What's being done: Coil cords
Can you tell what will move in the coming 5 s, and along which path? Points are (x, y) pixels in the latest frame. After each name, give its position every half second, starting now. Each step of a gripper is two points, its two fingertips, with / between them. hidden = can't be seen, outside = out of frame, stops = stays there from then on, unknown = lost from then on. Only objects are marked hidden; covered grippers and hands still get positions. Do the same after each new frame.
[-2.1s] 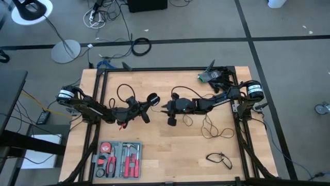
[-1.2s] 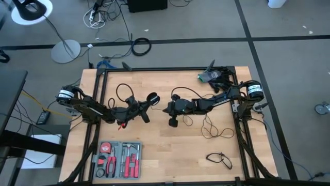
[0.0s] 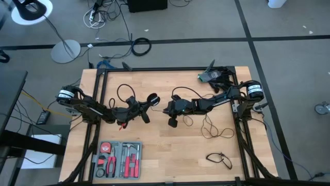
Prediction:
robot's left gripper: (152, 101)/(152, 101) (152, 101)/(152, 101) (153, 102)/(153, 102) (155, 105)/(155, 105) (157, 100)/(157, 100) (159, 99)/(159, 99) (152, 99)/(152, 99) stops
robot's right gripper: (163, 112)/(164, 110) (164, 112)/(164, 111) (170, 107)/(170, 107) (169, 96)/(169, 96) (161, 103)/(161, 103) (159, 110)/(159, 110) (168, 112)/(168, 111) (172, 113)/(172, 112) (168, 111)/(168, 109) (165, 110)/(165, 106) (164, 110)/(164, 106)

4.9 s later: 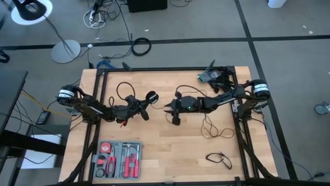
black computer mouse: (152, 97) (154, 97) (154, 97) (156, 101) (157, 102) (155, 99) (153, 96) (145, 95) stops
robot's right gripper: (164, 111)/(165, 107) (164, 110)/(165, 106) (167, 109)/(167, 109) (169, 101)/(169, 101) (162, 100)/(162, 100) (156, 108)/(156, 108) (160, 114)/(161, 113) (160, 111)/(160, 110) (151, 111)/(152, 108) (149, 110)/(150, 105) (148, 109)/(149, 107)

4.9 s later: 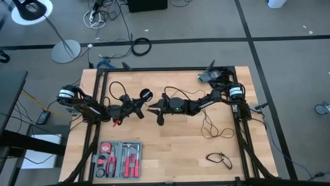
robot's right gripper: (148, 110)/(149, 107) (149, 108)/(149, 108) (154, 106)/(154, 106) (158, 93)/(158, 93) (167, 100)/(167, 100) (172, 106)/(173, 106) (159, 107)/(161, 104) (159, 109)/(161, 106) (160, 108)/(160, 108) (157, 95)/(157, 95) (147, 107)/(147, 107)

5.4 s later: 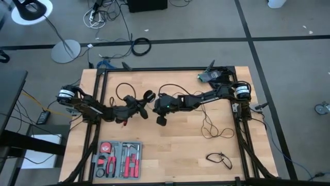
black computer mouse: (149, 96) (140, 95) (140, 95) (141, 95) (143, 96) (146, 96) (147, 96) (151, 99) (155, 100) (151, 98) (147, 97)
robot's left gripper: (148, 99)/(148, 99) (140, 98)/(140, 98) (140, 98)/(140, 98) (141, 98)/(141, 98) (143, 98)/(143, 98) (146, 98)/(146, 98) (147, 99)/(147, 99) (150, 103)/(150, 103) (154, 101)/(154, 101) (153, 99)/(153, 99) (146, 99)/(146, 99)
robot's right gripper: (154, 112)/(154, 111) (166, 115)/(166, 115) (156, 109)/(156, 108) (152, 107)/(152, 104) (152, 108)/(153, 104) (153, 108)/(153, 105) (162, 102)/(162, 102) (159, 94)/(159, 94) (153, 107)/(153, 107) (161, 110)/(161, 109) (170, 113)/(170, 112)

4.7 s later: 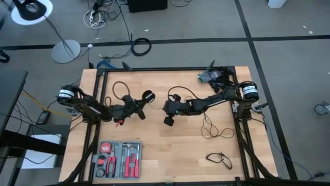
black computer mouse: (148, 97) (146, 97) (148, 97) (148, 97) (148, 97) (149, 99) (150, 99) stops
robot's left gripper: (148, 99)/(148, 99) (146, 99)/(146, 99) (147, 99)/(147, 99) (147, 100)/(147, 100) (147, 99)/(147, 99) (148, 101)/(148, 101) (148, 100)/(148, 100) (150, 102)/(150, 102) (150, 105)/(150, 105) (151, 105)/(151, 105) (150, 101)/(150, 101)
robot's right gripper: (163, 110)/(164, 110) (172, 111)/(172, 110) (158, 108)/(159, 105) (159, 106)/(159, 102) (163, 104)/(163, 104) (165, 98)/(165, 98) (164, 108)/(164, 108) (163, 109)/(163, 109) (170, 98)/(170, 98) (157, 99)/(157, 99) (151, 109)/(151, 109)

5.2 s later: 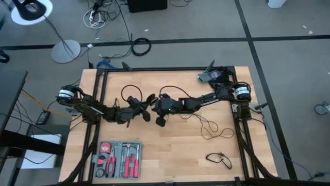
robot's right gripper: (153, 111)/(153, 111) (164, 115)/(164, 115) (177, 114)/(177, 113) (169, 108)/(169, 107) (158, 111)/(159, 109) (160, 110)/(160, 110) (166, 100)/(166, 100) (157, 97)/(157, 97) (165, 107)/(166, 107) (169, 110)/(169, 108) (158, 110)/(160, 106)

